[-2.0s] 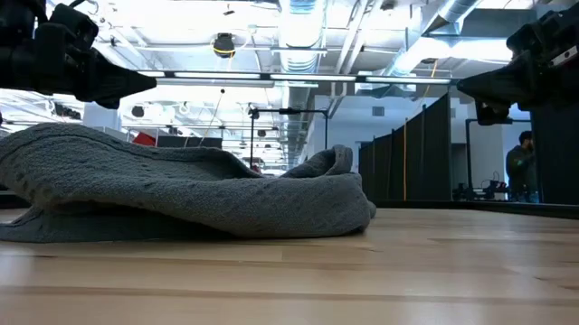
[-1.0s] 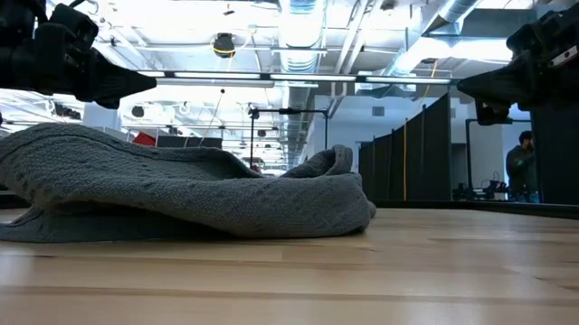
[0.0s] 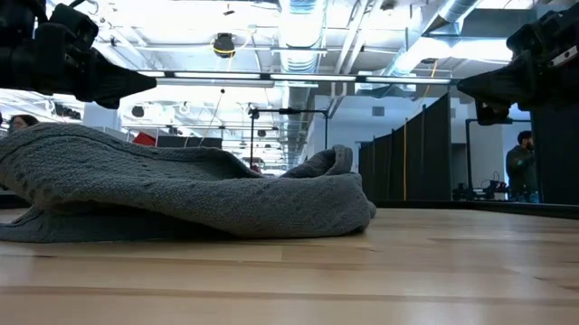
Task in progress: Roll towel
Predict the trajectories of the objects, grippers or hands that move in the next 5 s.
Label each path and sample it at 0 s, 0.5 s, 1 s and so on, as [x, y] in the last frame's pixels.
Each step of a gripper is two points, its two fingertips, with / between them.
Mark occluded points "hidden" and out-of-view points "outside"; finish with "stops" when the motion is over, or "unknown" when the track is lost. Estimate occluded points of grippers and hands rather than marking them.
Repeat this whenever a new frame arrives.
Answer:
left gripper: [157, 84]/[155, 80] [156, 66]/[154, 63] [132, 59]/[128, 56] [180, 85]/[175, 82] [265, 131]/[261, 128] [259, 184]/[255, 181] [256, 197]/[252, 193] [262, 200]/[259, 198] [258, 198]/[255, 195] [259, 184]/[256, 182] [267, 135]/[264, 134]

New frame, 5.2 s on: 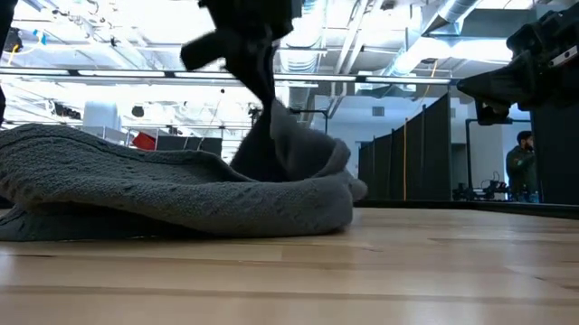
gray towel: [187, 183] [185, 178] [180, 179] [180, 179] [181, 180] [181, 180] [182, 180] [182, 180] [189, 176] [230, 174] [255, 177]
left gripper: [272, 107]/[270, 105] [274, 82]/[271, 81] [276, 82]/[273, 81] [281, 81]/[278, 80] [289, 87]/[286, 86] [295, 84]/[292, 83] [293, 85]/[290, 84] [291, 86]/[288, 85] [284, 89]/[281, 88] [280, 95]/[277, 94] [288, 100]/[284, 98]
right gripper: [457, 87]/[459, 83] [457, 87]/[458, 83] [454, 88]/[456, 85] [447, 86]/[449, 82] [420, 85]/[423, 81] [348, 123]/[351, 118] [336, 139]/[339, 135] [324, 156]/[326, 153] [330, 134]/[332, 131] [347, 88]/[348, 85] [351, 88]/[353, 85]

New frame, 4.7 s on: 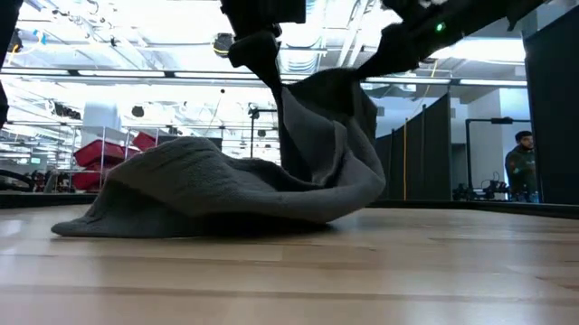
gray towel: [253, 174] [257, 180] [257, 180] [252, 172] [240, 166] [231, 161] [232, 161] [235, 163] [239, 166] [244, 165] [256, 147]
left gripper: [281, 97]/[278, 96] [292, 102]/[289, 99] [295, 114]/[290, 108] [280, 60]/[278, 58] [280, 43]/[277, 41] [279, 31]/[276, 29] [277, 42]/[274, 40] [274, 48]/[271, 46] [268, 46]/[266, 44] [260, 47]/[257, 45] outside
right gripper: [351, 77]/[353, 74] [351, 95]/[353, 92] [351, 95]/[353, 92] [341, 76]/[345, 73] [309, 61]/[314, 59] [282, 60]/[288, 58] [274, 115]/[280, 112] [269, 154]/[275, 151] [267, 170]/[272, 167] [270, 169]/[274, 167] outside

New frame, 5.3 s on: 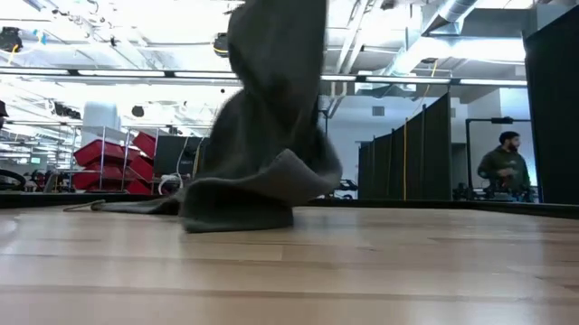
gray towel: [267, 131] [285, 112] [301, 97] [323, 99] [355, 106] [329, 95] [320, 99] [280, 122] [231, 153] [240, 165] [262, 183]

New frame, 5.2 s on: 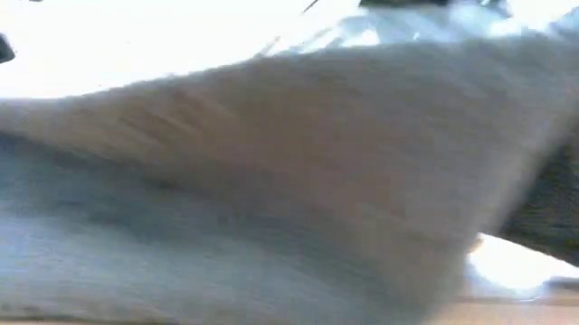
gray towel: [271, 190] [294, 194] [317, 199] [339, 204] [340, 204] [369, 208] [398, 211] [397, 211] [394, 211] [394, 210] [386, 210]
left gripper: outside outside [203, 126]/[210, 122] [232, 87]/[240, 85] [294, 152]/[291, 149] [252, 181]/[250, 178] [210, 210]/[208, 207] [208, 210]/[206, 207] [201, 197]/[202, 193] [264, 188]/[262, 185] [227, 194]/[228, 191]
right gripper: outside outside [390, 156]/[380, 154] [407, 184]/[392, 181] [432, 206]/[416, 200] [460, 184]/[450, 180] [489, 162]/[484, 159] [523, 204]/[510, 200] [544, 194]/[535, 190] [396, 157]/[397, 153] [346, 188]/[350, 184]

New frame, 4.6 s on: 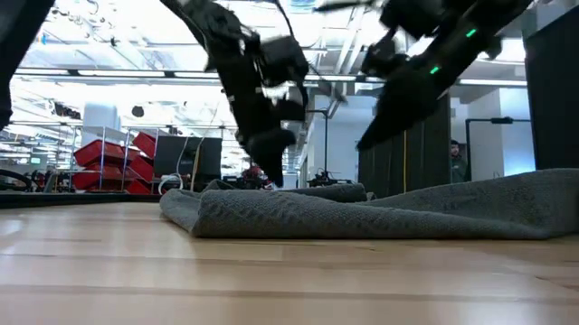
gray towel: [394, 210] [384, 210] [377, 204] [384, 204] [385, 205] [387, 206] [394, 210] [405, 216] [415, 221] [424, 225] [420, 223]
left gripper: [280, 187]/[278, 184] [214, 196]/[215, 192] [165, 172]/[168, 169] [109, 171]/[113, 167] [172, 180]/[172, 175] [160, 186]/[164, 182] [125, 190]/[133, 188] [160, 193]/[166, 190] [178, 191]/[181, 188] [167, 182]/[171, 179] [205, 195]/[208, 191]
right gripper: [357, 149]/[361, 145] [343, 198]/[347, 194] [368, 208]/[371, 205] [382, 196]/[385, 193] [379, 199]/[378, 195] [396, 207]/[389, 203] [432, 215]/[421, 211] [476, 222]/[461, 217] [507, 227]/[491, 223] [520, 232]/[503, 227] [523, 230]/[506, 225]

